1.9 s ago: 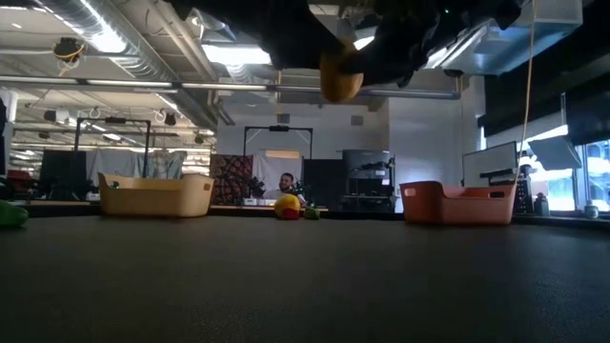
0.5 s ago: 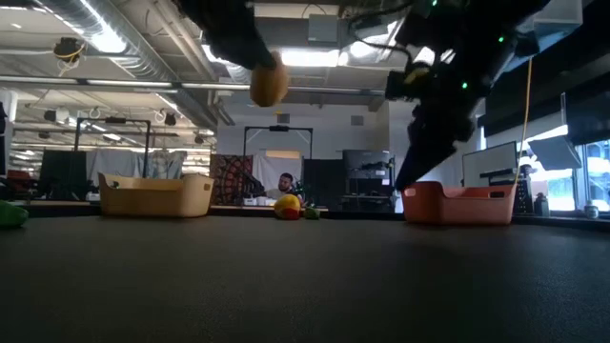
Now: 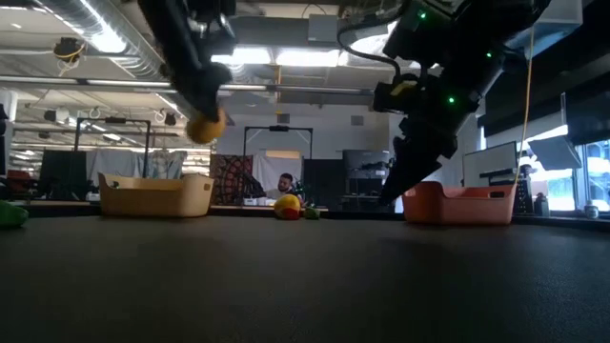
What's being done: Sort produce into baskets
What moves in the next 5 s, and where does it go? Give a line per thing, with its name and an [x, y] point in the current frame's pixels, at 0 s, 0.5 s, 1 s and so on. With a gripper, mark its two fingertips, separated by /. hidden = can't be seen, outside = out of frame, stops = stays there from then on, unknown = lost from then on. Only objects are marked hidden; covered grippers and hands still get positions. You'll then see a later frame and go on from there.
orange fruit: [206, 125] [171, 159] [166, 180] hidden hidden hidden hidden hidden hidden hidden hidden
green vegetable: [9, 214] [9, 214] [9, 214] [9, 214] [9, 214] [9, 214] [9, 214] [9, 214] [9, 214] [10, 214] [52, 192]
left gripper: [201, 119]/[217, 122] [167, 153]/[186, 159] [161, 171]/[180, 177] [175, 152]/[188, 154] [188, 133]/[196, 131] [169, 125]/[177, 124] [85, 151]/[94, 153] [33, 179]/[42, 183] [6, 206]/[13, 210] [0, 221]/[9, 226] [40, 203]/[53, 207]
right gripper: [378, 201]/[384, 204] [372, 197]/[378, 201] [372, 197]/[378, 201] [369, 195]/[375, 199] [366, 194]/[372, 197] [363, 190]/[369, 193] [363, 190]/[369, 193] [363, 191]/[369, 194] [363, 191]/[369, 194] [363, 191]/[369, 194] [368, 185]/[373, 188]

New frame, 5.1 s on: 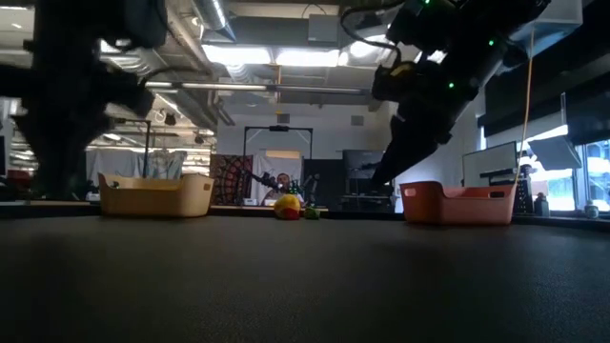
green vegetable: [63, 187] [178, 102] [264, 36] [301, 18] [309, 22] [311, 23] [337, 22] [378, 19] [420, 16] [460, 48] [462, 99]
left gripper: [50, 197]/[64, 201] [177, 109]/[189, 108] [268, 43]/[281, 36] [304, 24]/[318, 14] [311, 27]/[324, 17] [312, 29]/[325, 17] [308, 30]/[319, 16] [301, 31]/[308, 14] [294, 31]/[297, 11] [290, 38]/[292, 16] [286, 49]/[287, 29]
right gripper: [369, 184]/[375, 187] [359, 129]/[366, 139] [318, 66]/[327, 90] [300, 39]/[309, 69] [295, 39]/[303, 61] [291, 40]/[297, 54] [317, 36]/[320, 51] [360, 29]/[360, 47] [403, 22]/[400, 44] [447, 52]/[446, 68] [453, 106]/[456, 114]

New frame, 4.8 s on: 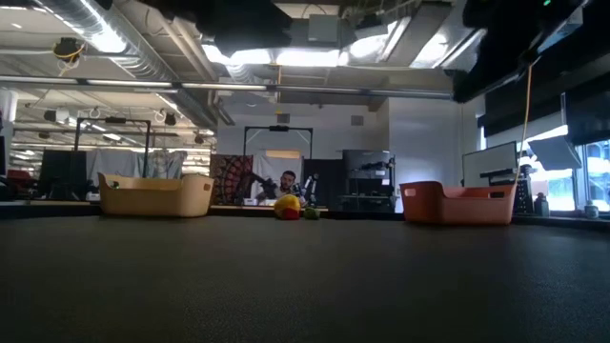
green vegetable: [464, 87] [459, 116] [458, 149] [457, 182] [459, 194] hidden hidden hidden hidden hidden hidden
left gripper: [290, 41]/[292, 21] [279, 60]/[280, 42] [261, 64]/[260, 45] [242, 68]/[239, 49] [242, 69]/[239, 49] [243, 71]/[240, 51] [248, 90]/[254, 77] [256, 117]/[266, 109] [265, 149]/[275, 145] [275, 182]/[285, 182] [274, 198]/[289, 201]
right gripper: [454, 94]/[457, 102] [451, 124]/[454, 132] [450, 157]/[454, 164] [450, 191]/[455, 195] [454, 198]/[463, 200] [451, 190]/[464, 185] [409, 145]/[424, 148] [390, 119]/[404, 127] [385, 107]/[398, 118] [380, 95]/[391, 108] [378, 90]/[389, 104]

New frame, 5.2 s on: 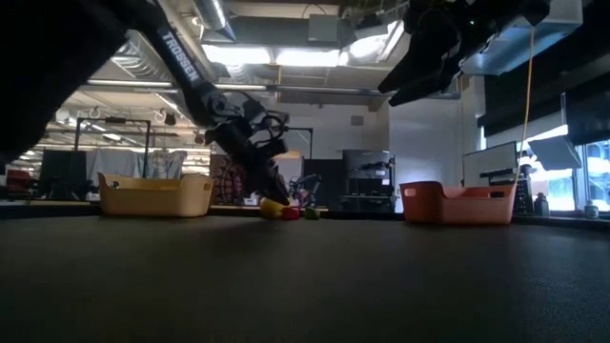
golden yellow fruit: [275, 207] [280, 207] [283, 205] [281, 186] [262, 155] [225, 139] [188, 159] [172, 172] [166, 179] [166, 181] hidden
left gripper: [271, 201]/[289, 205] [271, 208]/[284, 213] [273, 209]/[283, 213] [272, 189]/[281, 192] [254, 158]/[264, 160] [217, 142]/[228, 144] [179, 160]/[193, 164] [162, 172]/[177, 177] [155, 178]/[172, 184] [156, 181]/[174, 186] [164, 169]/[182, 174]

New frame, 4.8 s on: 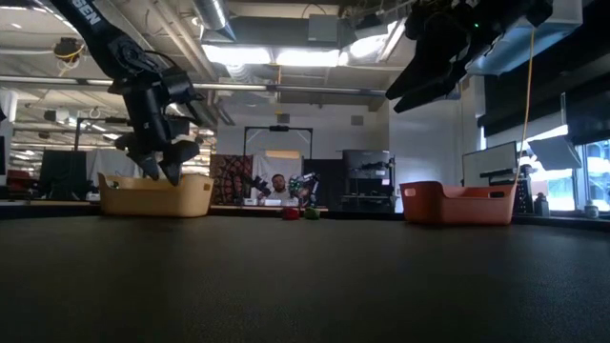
left gripper: [156, 180]/[175, 186] [176, 152]/[193, 156] [205, 136]/[215, 131] [158, 144]/[165, 147] [46, 142]/[77, 152] [8, 135]/[41, 151] [0, 159]/[22, 175] [0, 192]/[8, 206] [0, 205]/[8, 217] [0, 190]/[27, 200] [0, 175]/[47, 183]

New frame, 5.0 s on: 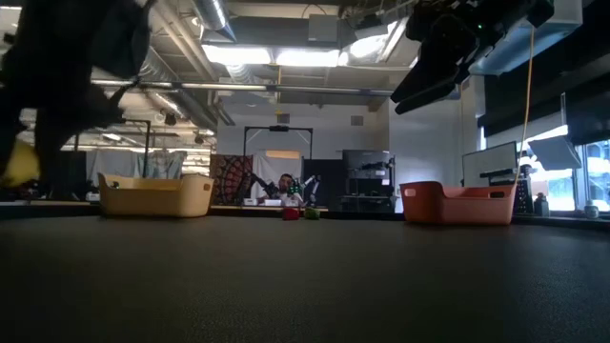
yellow lemon: [19, 164] [101, 137] [150, 132] [166, 151] [159, 180] [157, 186] hidden hidden hidden hidden hidden
left gripper: [0, 175]/[47, 183] [95, 138]/[118, 144] [149, 129]/[166, 134] [165, 147]/[183, 153] [157, 175]/[174, 182] [156, 180]/[172, 188] [159, 176]/[176, 185] [168, 163]/[182, 170] [152, 154]/[161, 158] [91, 150]/[110, 160] [24, 159]/[59, 174]
right gripper: [391, 98]/[396, 112] [391, 98]/[396, 112] [391, 99]/[397, 113] [392, 99]/[397, 113] [391, 99]/[397, 113] [390, 98]/[396, 112] [390, 98]/[396, 111] [390, 98]/[396, 111] [390, 98]/[396, 112] [391, 99]/[397, 113] [415, 106]/[414, 125]

